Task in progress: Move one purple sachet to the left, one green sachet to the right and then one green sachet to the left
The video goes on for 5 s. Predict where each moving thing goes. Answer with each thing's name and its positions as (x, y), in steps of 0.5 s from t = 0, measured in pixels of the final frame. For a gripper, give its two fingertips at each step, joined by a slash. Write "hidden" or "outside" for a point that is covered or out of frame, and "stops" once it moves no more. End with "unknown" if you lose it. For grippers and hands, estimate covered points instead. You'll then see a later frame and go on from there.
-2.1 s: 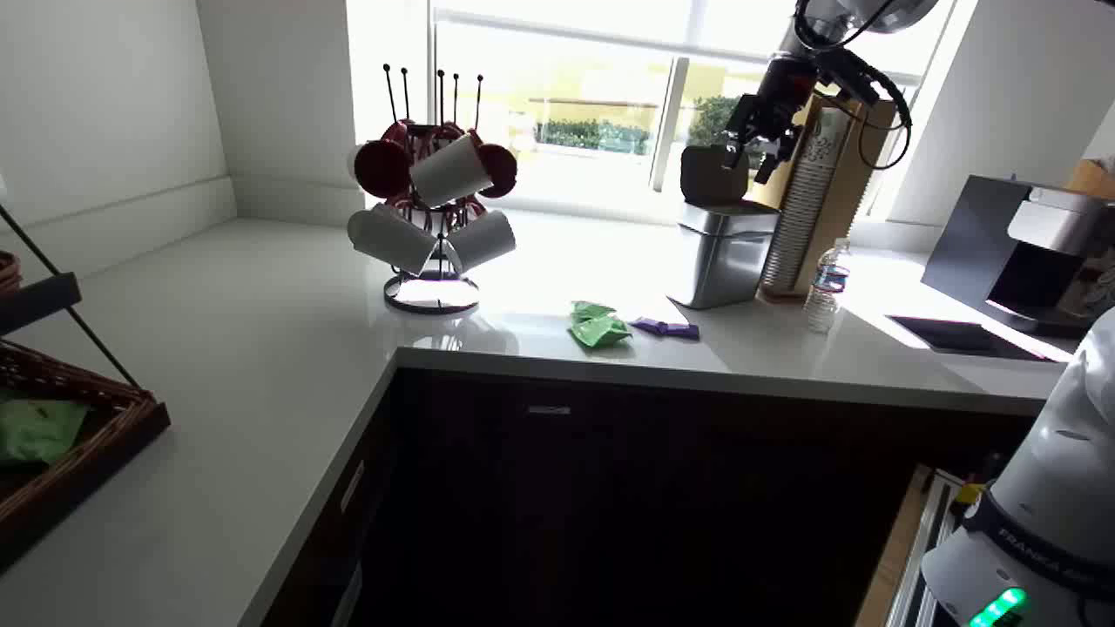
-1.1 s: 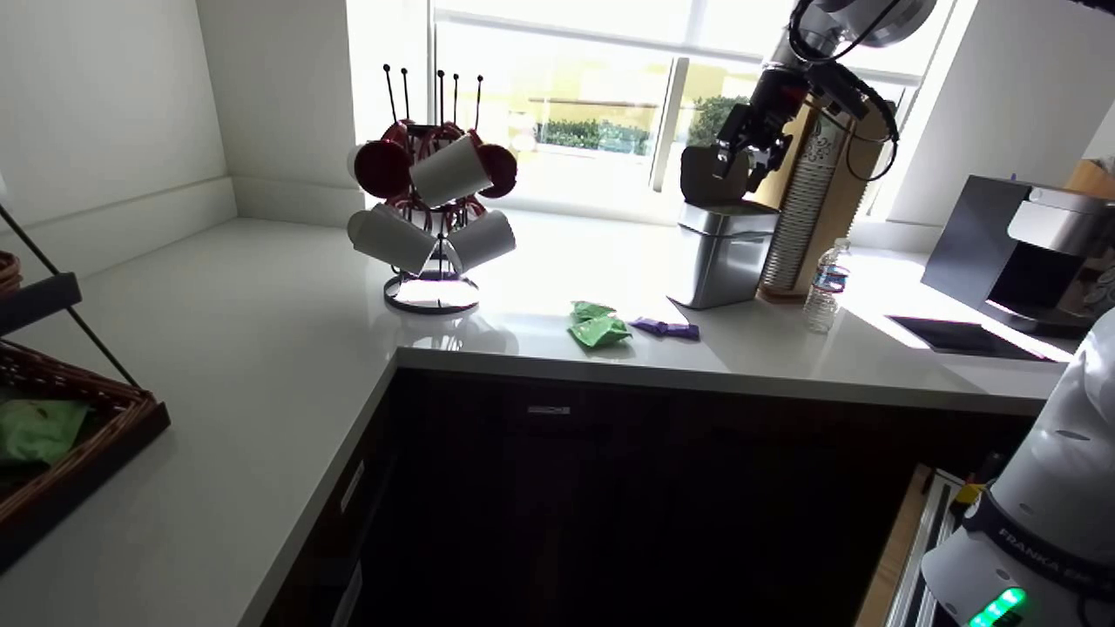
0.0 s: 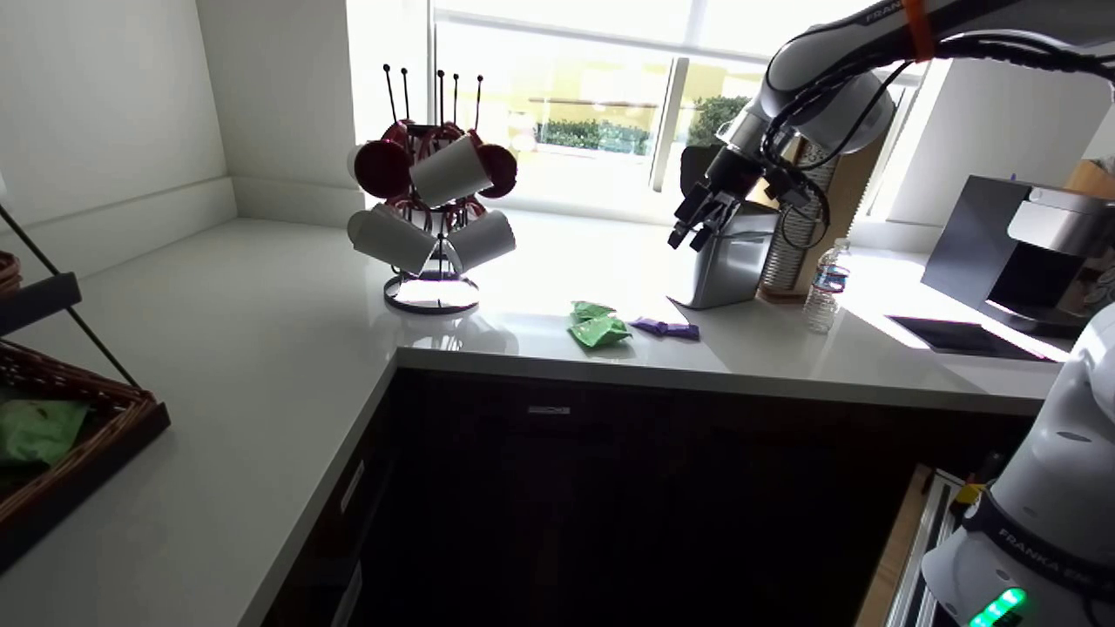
purple sachet: (648, 326) (648, 326) (648, 326) (648, 326) (648, 326) (648, 326) (648, 326) (645, 325) (637, 318) (619, 287) (597, 268)
gripper: (694, 248)/(674, 246) (678, 262)/(658, 264) (674, 263)/(651, 265) (673, 265)/(650, 267) (679, 282)/(652, 283) (670, 302)/(645, 303) (662, 315)/(638, 318) (650, 322)/(636, 324) (643, 315)/(637, 315) (623, 281)/(620, 281) (592, 246)/(589, 247)

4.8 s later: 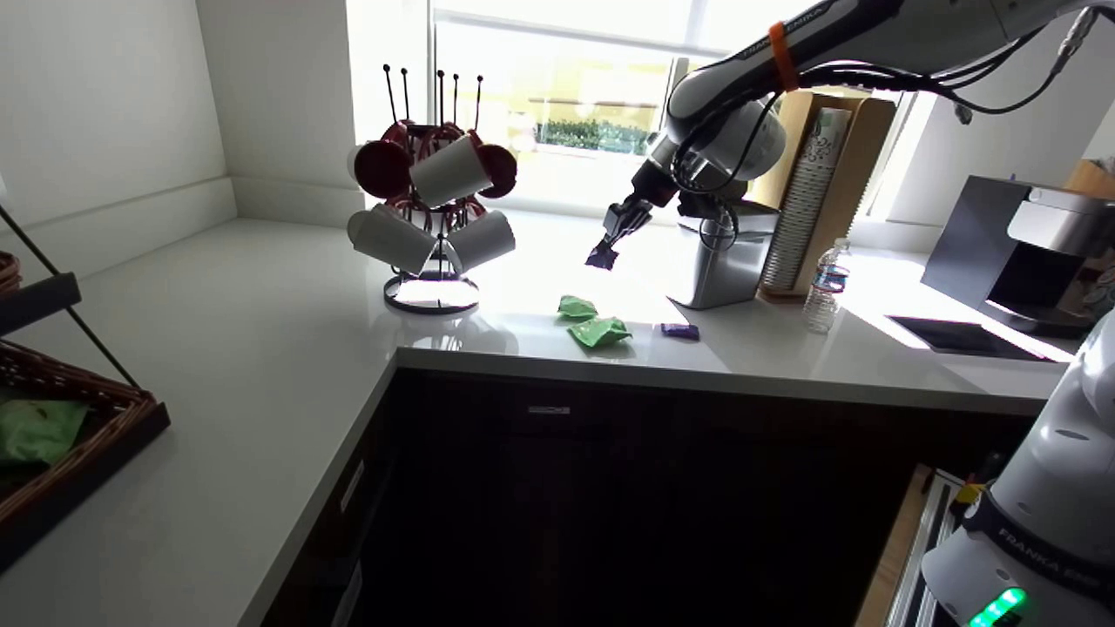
purple sachet: (601, 256) (590, 286) (578, 315) stops
green sachet: (599, 331) (599, 331) (599, 331) (599, 331) (599, 331) (603, 332) (606, 333) (622, 330) (637, 328) stops
gripper: (605, 251)/(602, 251) (577, 254)/(574, 254) (574, 272)/(563, 275) (584, 275)/(565, 281) (587, 295)/(574, 302) (589, 319)/(587, 320) (602, 327)/(602, 327) (625, 325)/(625, 325) (645, 320)/(645, 321) (642, 286)/(642, 286) (624, 271)/(624, 271)

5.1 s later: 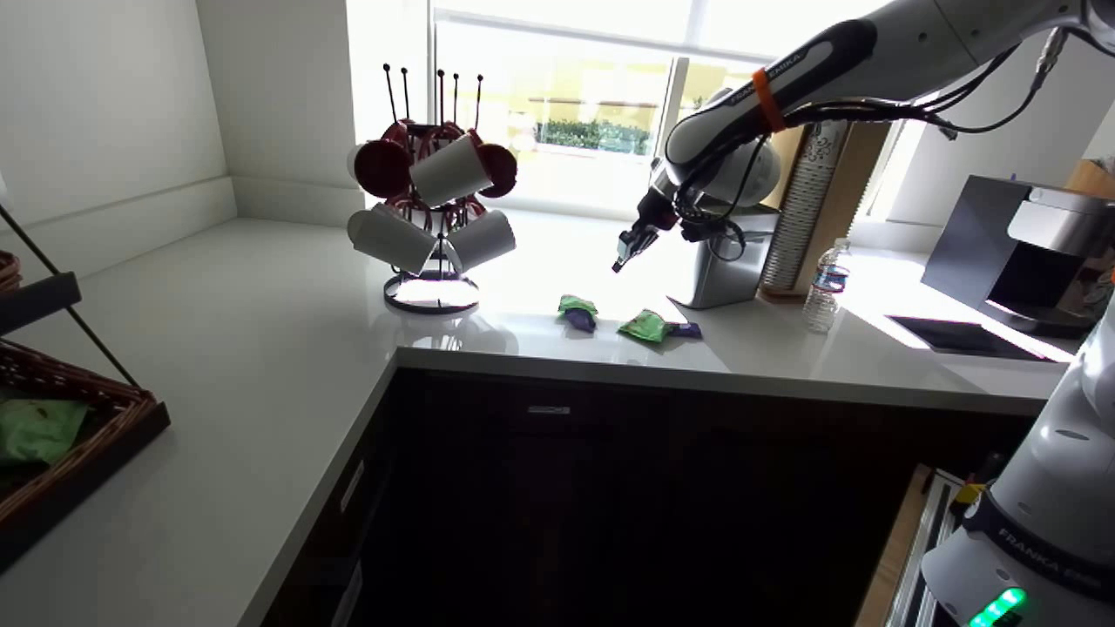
green sachet: (577, 307) (577, 307) (577, 307) (577, 307) (577, 307) (577, 307) (575, 305) (575, 298) (569, 287) (541, 274) (525, 281)
gripper: (616, 271)/(615, 271) (583, 271)/(583, 271) (575, 285)/(574, 285) (581, 284)/(569, 290) (591, 284)/(567, 290) (589, 292)/(563, 295) (584, 299)/(565, 302) (581, 296)/(574, 297) (573, 282)/(568, 283) (542, 266)/(536, 267) (528, 273)/(522, 274)

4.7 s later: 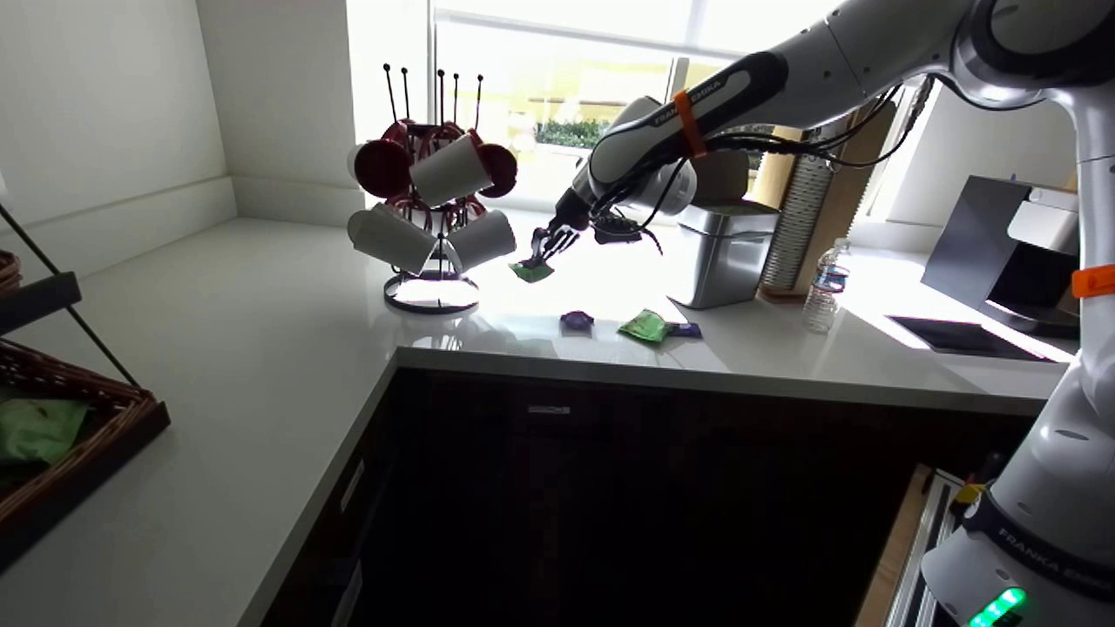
green sachet: (531, 270) (522, 287) (513, 304) stops
gripper: (535, 267)/(530, 267) (525, 278)/(520, 279) (524, 282)/(508, 286) (534, 271)/(505, 275) (548, 272)/(513, 275) (561, 272)/(523, 273) (581, 277)/(543, 278) (609, 280)/(570, 279) (631, 282)/(591, 279) (648, 286)/(608, 282) (656, 287)/(615, 283)

